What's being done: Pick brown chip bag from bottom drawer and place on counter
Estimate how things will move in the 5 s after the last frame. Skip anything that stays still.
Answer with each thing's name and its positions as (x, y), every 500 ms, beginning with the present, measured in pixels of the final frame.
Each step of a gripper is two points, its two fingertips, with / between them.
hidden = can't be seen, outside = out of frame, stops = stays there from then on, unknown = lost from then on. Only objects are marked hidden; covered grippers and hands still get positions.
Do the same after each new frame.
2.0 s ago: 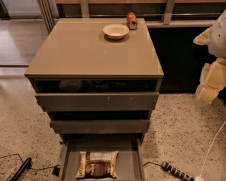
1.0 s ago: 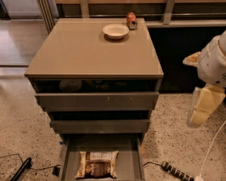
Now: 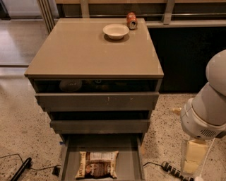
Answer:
gripper with yellow fingers: (171, 110)/(186, 175) (165, 105)/(177, 167) (159, 100)/(167, 160) (153, 101)/(159, 159) (148, 117)/(156, 172) (142, 130)/(154, 180) (138, 132)/(151, 180) (112, 139)/(127, 180) (103, 142)/(119, 180) (99, 135)/(112, 180) (86, 124)/(97, 178)

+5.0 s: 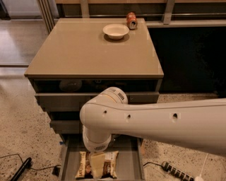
gripper with yellow fingers: (86, 124)/(97, 178) (87, 116)/(97, 163) (89, 112)/(99, 155) (95, 109)/(103, 150) (107, 98)/(111, 136) (107, 99)/(110, 138) (104, 104)/(109, 143) (101, 112)/(107, 150) (99, 121)/(106, 157) (99, 120)/(105, 159) (99, 119)/(105, 162)

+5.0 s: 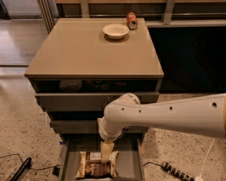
gripper with yellow fingers: (99, 119)/(105, 162) (98, 122)/(104, 165) (98, 125)/(103, 167) (95, 125)/(99, 167) (87, 121)/(90, 160) (86, 124)/(89, 164) (84, 135)/(88, 176) (84, 133)/(87, 173) (83, 128)/(86, 167) (83, 124)/(84, 162) (82, 124)/(83, 163)

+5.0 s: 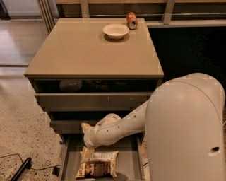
gripper with yellow fingers: (82, 124)/(83, 163) (79, 132)/(81, 170) (79, 135)/(81, 173) (80, 138)/(81, 175) (82, 136)/(84, 171) (85, 133)/(86, 169) (91, 132)/(89, 167) (103, 130)/(98, 162) (106, 133)/(101, 165) (105, 138)/(100, 170) (105, 143)/(99, 176)

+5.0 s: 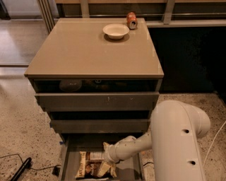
gripper with yellow fingers: (105, 143)/(99, 176) (103, 144)/(98, 177) (104, 142)/(99, 174) (106, 138)/(101, 169) (108, 134)/(103, 164) (107, 136)/(102, 167) (106, 138)/(101, 169) (106, 139)/(101, 170) (108, 136)/(102, 168) (108, 139)/(101, 170) (108, 147)/(100, 178)

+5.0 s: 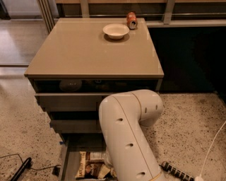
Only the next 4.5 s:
gripper with yellow fingers: (108, 147)/(100, 178) (107, 148)/(99, 179) (105, 147)/(97, 178) (103, 148)/(95, 178) (103, 148)/(95, 177) (101, 148)/(93, 177) (100, 147)/(91, 176) (100, 150)/(92, 179) (100, 152)/(92, 180) (98, 158)/(92, 174)

